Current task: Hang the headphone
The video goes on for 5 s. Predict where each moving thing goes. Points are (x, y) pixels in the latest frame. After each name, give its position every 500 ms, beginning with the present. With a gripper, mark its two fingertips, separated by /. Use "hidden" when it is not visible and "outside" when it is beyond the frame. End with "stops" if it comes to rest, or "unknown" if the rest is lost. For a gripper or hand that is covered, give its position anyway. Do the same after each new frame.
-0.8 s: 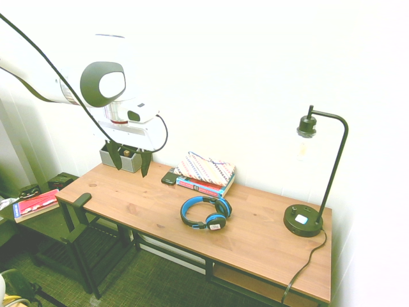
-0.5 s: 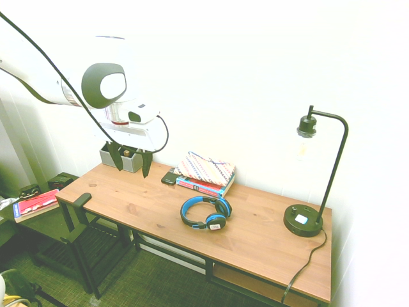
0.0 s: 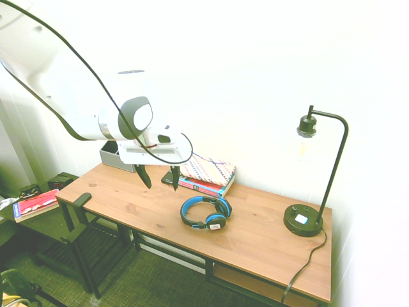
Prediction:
black and blue headphones: (206, 213) (206, 213) (206, 213) (206, 213) (207, 213) (211, 214) (195, 193) (155, 185) (110, 192) (73, 215) (59, 234)
gripper: (177, 189)/(153, 188) (185, 201)/(163, 198) (194, 208)/(173, 204) (191, 208)/(177, 205) (187, 212)/(180, 210) (189, 209)/(188, 209) (181, 177)/(180, 177) (130, 169)/(130, 168) (80, 176)/(79, 176) (40, 206)/(39, 206) (38, 223)/(37, 223)

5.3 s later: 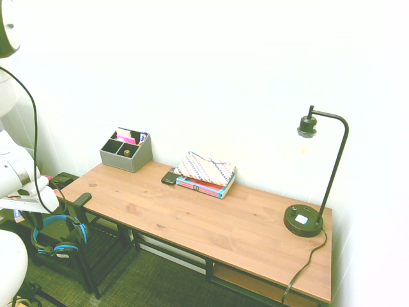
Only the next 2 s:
black and blue headphones: (60, 237) (68, 239) (75, 242) (79, 245) (81, 247)
gripper: (39, 227)/(38, 227) (56, 228)/(55, 228) (56, 232)/(55, 232) (63, 225)/(56, 223) (82, 200)/(64, 195)

